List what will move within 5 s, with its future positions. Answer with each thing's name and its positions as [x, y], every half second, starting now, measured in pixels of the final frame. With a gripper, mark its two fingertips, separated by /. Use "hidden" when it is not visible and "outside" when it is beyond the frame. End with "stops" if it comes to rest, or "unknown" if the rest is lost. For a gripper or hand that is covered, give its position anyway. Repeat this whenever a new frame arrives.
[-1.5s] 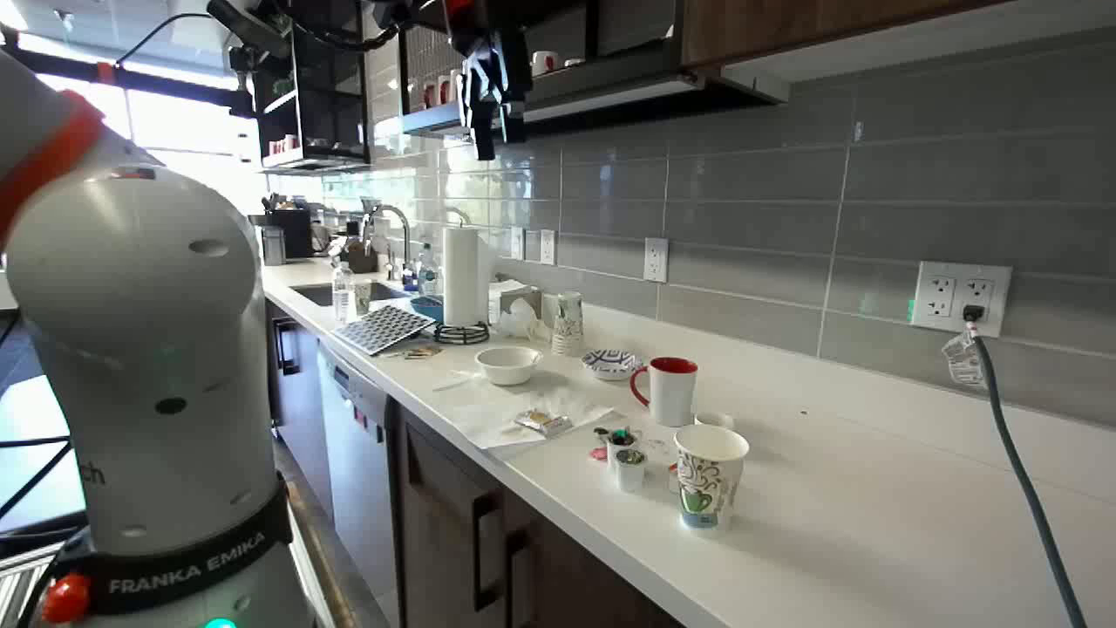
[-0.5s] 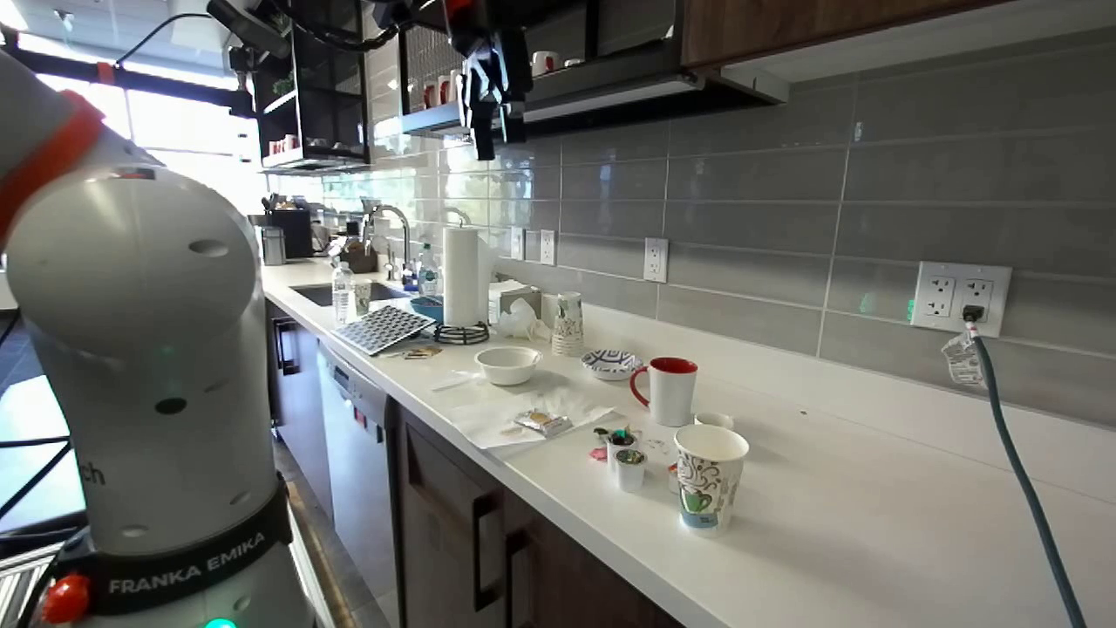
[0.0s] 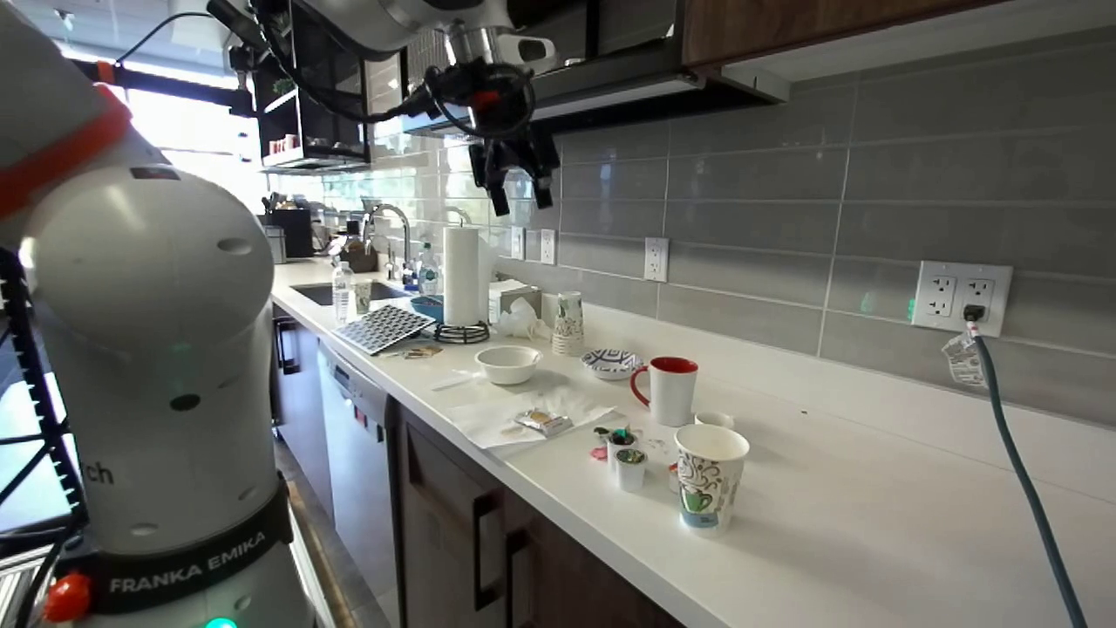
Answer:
gripper: [547, 208]/[507, 216] [568, 280]/[525, 277] [566, 336]/[524, 327] [559, 366]/[519, 353] [547, 378]/[531, 373] [539, 385]/[539, 385] [540, 385]/[539, 385] [546, 386]/[546, 386] [546, 396]/[546, 396] [543, 408]/[543, 408] [535, 412]/[535, 412]

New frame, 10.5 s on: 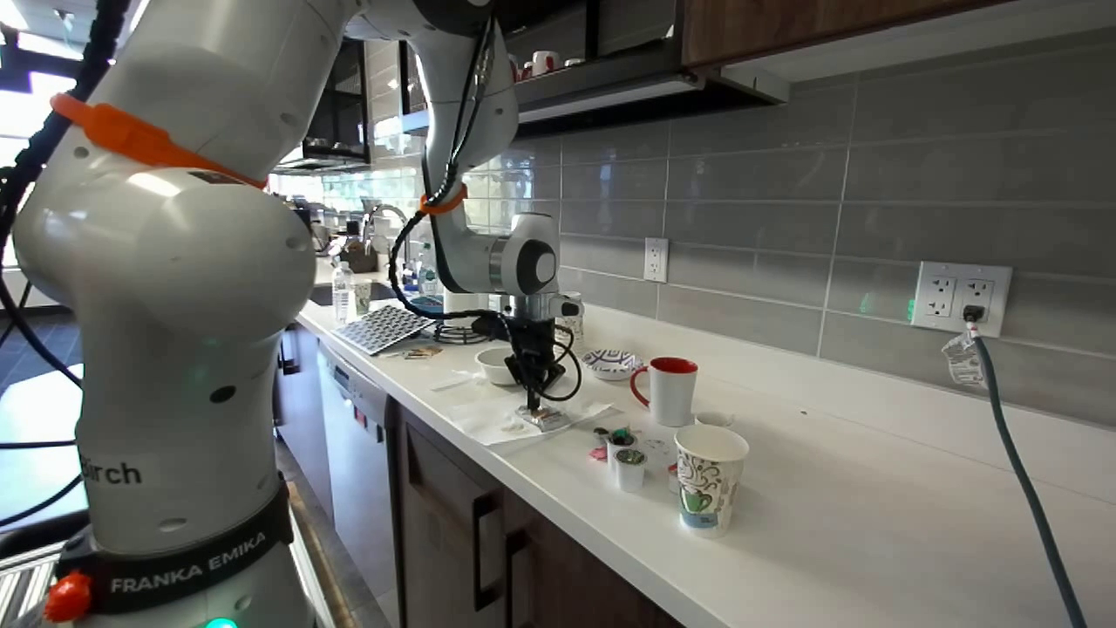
gripper: [535, 407]/[534, 407] [529, 413]/[529, 413] [532, 412]/[532, 412] [536, 410]/[535, 410] [543, 402]/[543, 402] [553, 412]/[552, 412] [559, 414]/[559, 414] [558, 415]/[557, 415] stops

